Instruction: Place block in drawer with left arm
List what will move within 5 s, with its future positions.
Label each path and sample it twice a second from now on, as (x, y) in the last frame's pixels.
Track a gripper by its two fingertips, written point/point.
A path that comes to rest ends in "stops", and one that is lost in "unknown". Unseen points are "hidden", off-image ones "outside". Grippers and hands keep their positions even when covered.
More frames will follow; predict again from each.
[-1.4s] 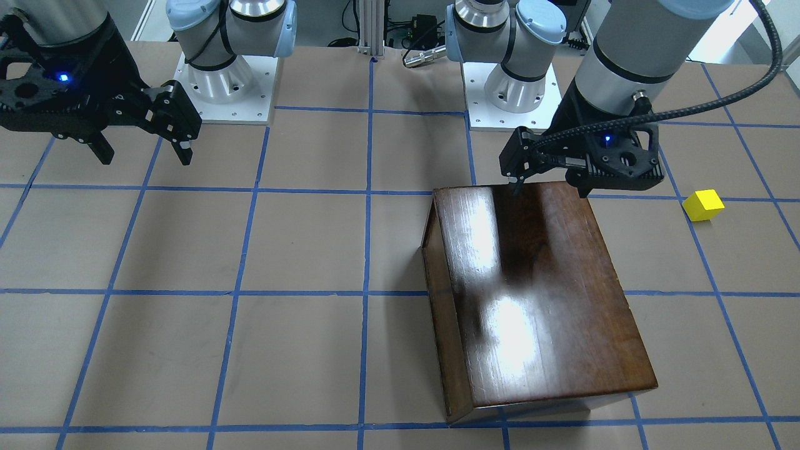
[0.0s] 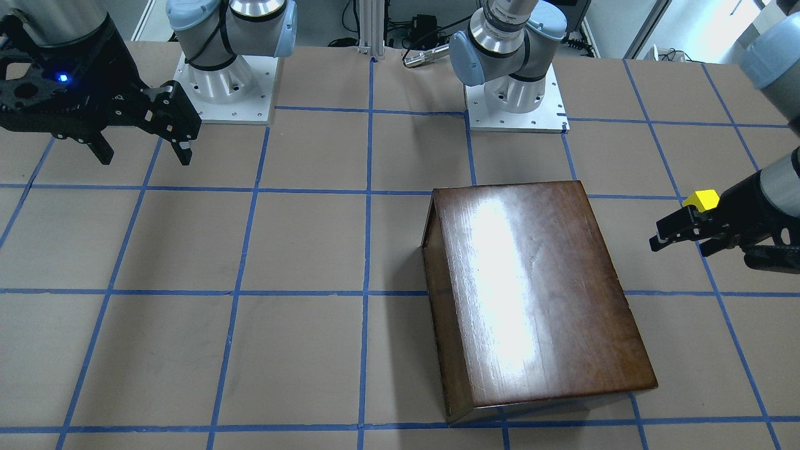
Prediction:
wooden drawer: hidden hidden hidden hidden hidden hidden hidden (554, 288) (556, 288) (565, 287) (577, 287)
robot's left gripper: (697, 250)/(650, 245) (673, 266)/(633, 260) (654, 273)/(618, 267) (646, 276)/(611, 269) (638, 277)/(605, 270) (632, 280)/(599, 273) (633, 284)/(600, 277) (647, 283)/(611, 277) (655, 282)/(618, 276) (658, 282)/(622, 277) (673, 279)/(638, 274)

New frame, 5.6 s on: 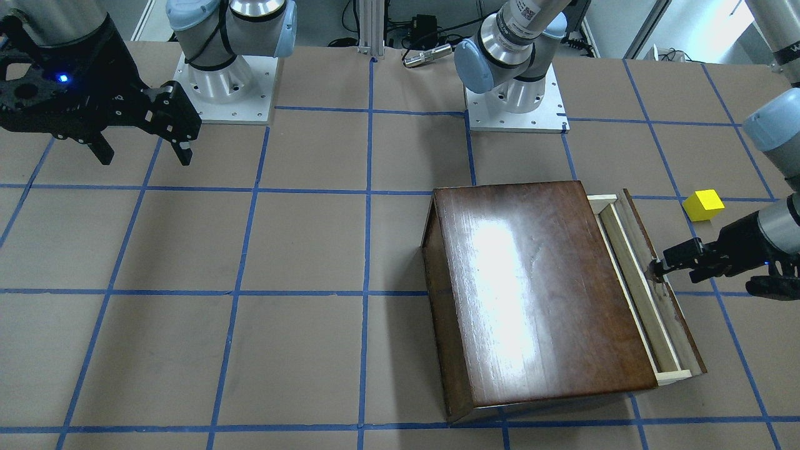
wooden drawer: (590, 286) (601, 286) (607, 286) (613, 286) stops
robot's left gripper: (687, 278)/(652, 272) (701, 279)/(666, 272) (712, 281)/(678, 274) (718, 278)/(684, 272) (743, 260)/(707, 253) (776, 228)/(734, 206) (756, 207)/(724, 174) (739, 214)/(715, 178) (726, 220)/(708, 185) (712, 217)/(697, 182) (708, 218)/(692, 185)

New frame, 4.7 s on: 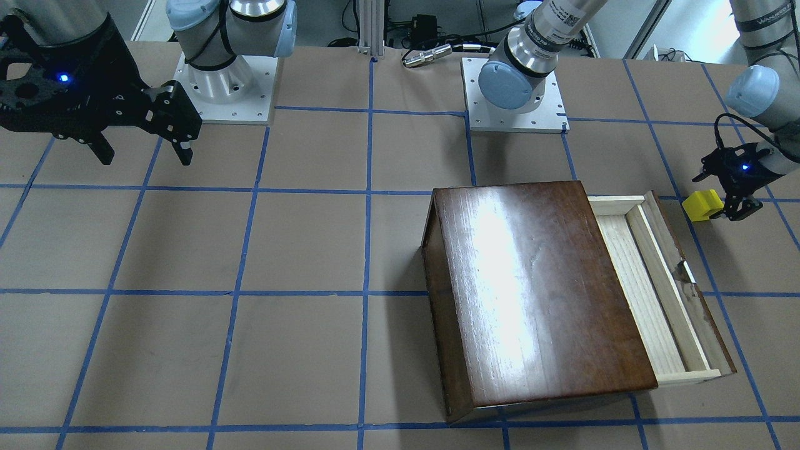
yellow block: (702, 205) (702, 205) (702, 205) (704, 203) (705, 202) (732, 201) (769, 200) (757, 227) (720, 247) (679, 266) (653, 274)
robot's left gripper: (710, 216)/(695, 182) (707, 220)/(692, 187) (707, 223)/(692, 190) (702, 223)/(689, 194) (699, 218)/(691, 199) (714, 216)/(704, 197) (763, 221)/(751, 198) (761, 247)/(748, 219) (699, 280)/(685, 250) (668, 294)/(657, 263) (647, 294)/(639, 265)

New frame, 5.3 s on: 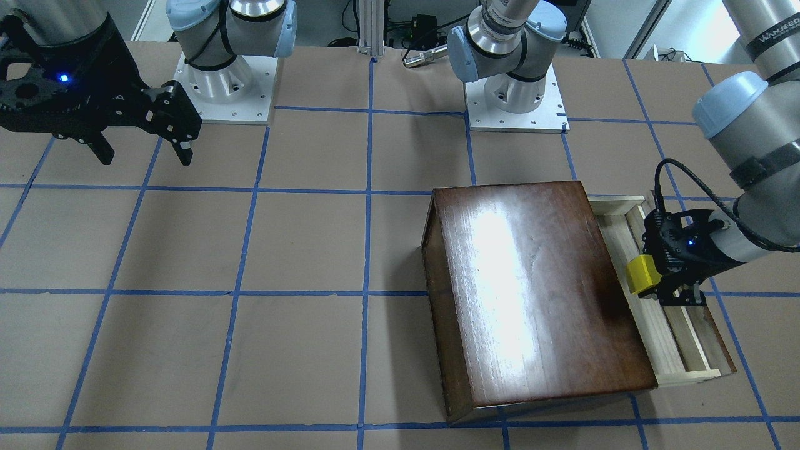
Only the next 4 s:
robot's left gripper: (640, 294)/(633, 265) (633, 291)/(625, 261) (646, 293)/(633, 244) (669, 260)/(638, 211) (630, 227)/(582, 189) (579, 201)/(522, 182) (549, 204)/(489, 200) (563, 198)/(502, 196) (568, 197)/(507, 195)

